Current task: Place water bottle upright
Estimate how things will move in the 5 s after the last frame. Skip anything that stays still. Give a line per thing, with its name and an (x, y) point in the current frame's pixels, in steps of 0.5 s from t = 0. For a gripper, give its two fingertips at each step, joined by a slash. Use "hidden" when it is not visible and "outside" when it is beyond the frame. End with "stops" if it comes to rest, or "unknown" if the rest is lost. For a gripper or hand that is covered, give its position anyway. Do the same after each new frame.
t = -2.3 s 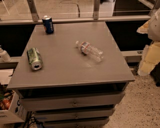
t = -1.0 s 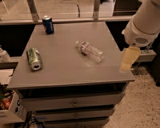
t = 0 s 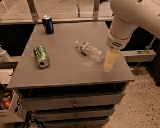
clear plastic water bottle: (91, 51) (91, 51) (91, 51) (91, 51) (91, 51) (89, 51) (89, 50) (89, 48) (90, 46) (89, 44) (88, 39)
green soda can: (42, 56) (39, 57) (36, 58) (36, 58) (37, 58) (38, 57) (39, 57) (40, 57) stops
robot gripper with yellow fingers: (107, 71)/(109, 35) (101, 70)/(103, 36) (95, 67)/(98, 37) (92, 66)/(95, 38) (90, 65)/(94, 40) (91, 62)/(95, 48) (92, 60)/(95, 49) (92, 59)/(96, 48) (92, 57)/(96, 47) (91, 55)/(94, 45) (88, 50)/(91, 42)

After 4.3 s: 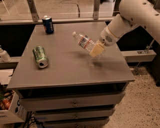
clear plastic water bottle: (89, 45) (88, 40) (88, 39) (88, 39) (90, 38) (92, 37) (92, 37) (92, 37) (91, 39) (91, 41) (92, 42)
robot gripper with yellow fingers: (91, 56)/(95, 46) (89, 52)/(92, 43) (88, 50)/(91, 42) (88, 50)/(91, 42) (88, 50)/(91, 42) (89, 50)/(92, 41) (89, 49)/(92, 40) (88, 49)/(91, 41) (87, 51)/(90, 43) (86, 52)/(89, 44) (86, 53)/(89, 44)

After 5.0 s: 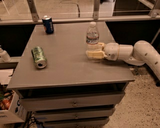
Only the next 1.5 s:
robot gripper with yellow fingers: (86, 53)/(89, 44) (86, 53)/(89, 44) (86, 55)/(89, 44) (90, 59)/(93, 40)

